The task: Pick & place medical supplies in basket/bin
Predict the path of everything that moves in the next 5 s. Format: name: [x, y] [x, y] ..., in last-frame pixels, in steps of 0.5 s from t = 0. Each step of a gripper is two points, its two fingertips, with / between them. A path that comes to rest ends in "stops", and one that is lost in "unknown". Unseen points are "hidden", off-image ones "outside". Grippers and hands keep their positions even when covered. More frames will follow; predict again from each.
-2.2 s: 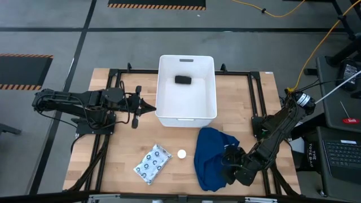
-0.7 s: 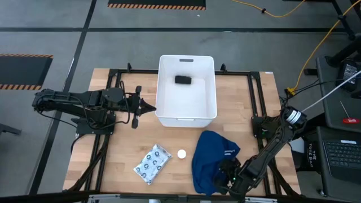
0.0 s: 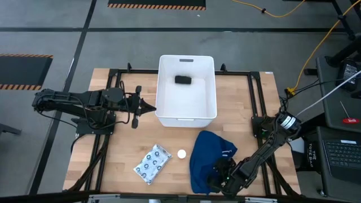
folded blue garment: [211, 162] [211, 159] [213, 153] [215, 147] [217, 141] [221, 131] [219, 112] [207, 94] [191, 77] [182, 77] [179, 82]
robot's right gripper: [209, 176]/[218, 166] [210, 170]/[216, 164] [213, 167]/[213, 167] [215, 158]/[215, 158] [219, 152]/[219, 151] [226, 142]/[227, 142] [223, 126]/[223, 125] [210, 108]/[210, 108] [198, 89]/[198, 89] [191, 85]/[192, 84] [188, 90]/[188, 89]

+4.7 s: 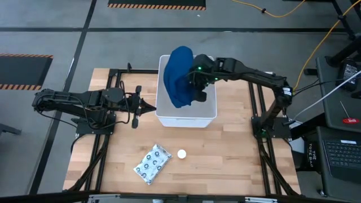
folded blue garment: [180, 77] [179, 85] [181, 89] [183, 92] stops
robot's right gripper: [190, 86]/[190, 85] [187, 92]/[187, 91] [189, 97]/[189, 96] [190, 101]/[190, 99] [188, 102]/[188, 97] [188, 107]/[189, 98] [187, 104]/[188, 96] [186, 105]/[188, 96] [187, 100]/[188, 90] [200, 106]/[203, 94] [213, 123]/[214, 111]

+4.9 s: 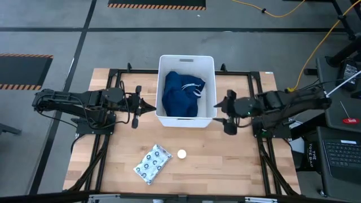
robot's left gripper: [156, 109]/[156, 109] [156, 109]/[156, 109] [156, 109]/[156, 109] [156, 109]/[156, 109] [156, 109]/[156, 109] [157, 108]/[156, 109] [154, 120]/[154, 120] [159, 136]/[159, 136] [162, 148]/[162, 149] [160, 154]/[160, 154] [160, 154]/[160, 154]
robot's right gripper: [213, 120]/[214, 108] [211, 138]/[210, 126] [211, 142]/[209, 130] stops

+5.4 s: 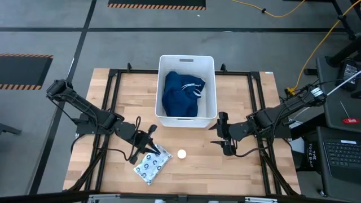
robot's left gripper: [160, 154]/[160, 154] [163, 153]/[163, 153] [166, 152]/[166, 152] [166, 152]/[166, 152] [166, 152]/[166, 152] [162, 148]/[162, 148] [153, 154]/[153, 154] [151, 155]/[151, 155] stops
robot's right gripper: [211, 142]/[209, 130] [210, 142]/[209, 130] [207, 143]/[206, 131] [207, 143]/[206, 131] [209, 148]/[208, 136] [203, 154]/[202, 142] [197, 156]/[195, 146] [191, 158]/[190, 148] [186, 157]/[186, 148] [184, 159]/[183, 150] [181, 157]/[181, 148]

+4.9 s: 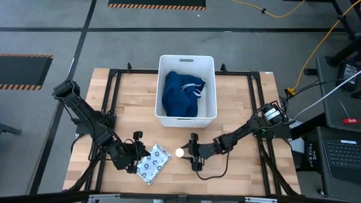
amber pill bottle with white cap: [179, 152] [179, 152] [179, 153] [178, 153] [178, 151] [184, 146] [188, 126] [192, 103] [195, 83] [195, 80] [195, 78]
robot's left gripper: [151, 155]/[151, 155] [151, 155]/[151, 155] [151, 155]/[151, 155] [151, 155]/[151, 155] [151, 155]/[151, 155] [155, 145]/[155, 145] [155, 142]/[155, 142] [157, 137]/[157, 138] [159, 138]/[159, 138] [159, 136]/[159, 136] [160, 131]/[160, 131]
robot's right gripper: [182, 157]/[182, 149] [181, 158]/[181, 149] [178, 158]/[178, 150] [176, 157]/[176, 150] [176, 159]/[175, 151] [180, 153]/[179, 145] [188, 128]/[188, 119] [187, 98]/[188, 90] [191, 87]/[193, 80] [192, 82]/[193, 76] [192, 83]/[194, 78]

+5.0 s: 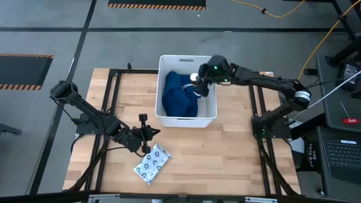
amber pill bottle with white cap: [195, 78] [191, 79] [188, 80] [188, 82] stops
robot's left gripper: [160, 131]/[160, 131] [161, 132]/[161, 132] [161, 132]/[161, 132] [161, 132]/[161, 132] [161, 133]/[161, 133] [160, 134]/[160, 134] [160, 143]/[160, 143] [158, 153]/[158, 153] [159, 170]/[159, 170] [160, 166]/[161, 170] [157, 164]/[161, 169]
robot's right gripper: [192, 83]/[194, 78] [187, 80]/[189, 75] [187, 87]/[189, 82] [187, 91]/[189, 84] [187, 90]/[190, 81] [186, 88]/[188, 78] [191, 101]/[192, 92] [199, 124]/[200, 118] [202, 136]/[202, 135] [204, 138]/[204, 138] [205, 138]/[205, 137]

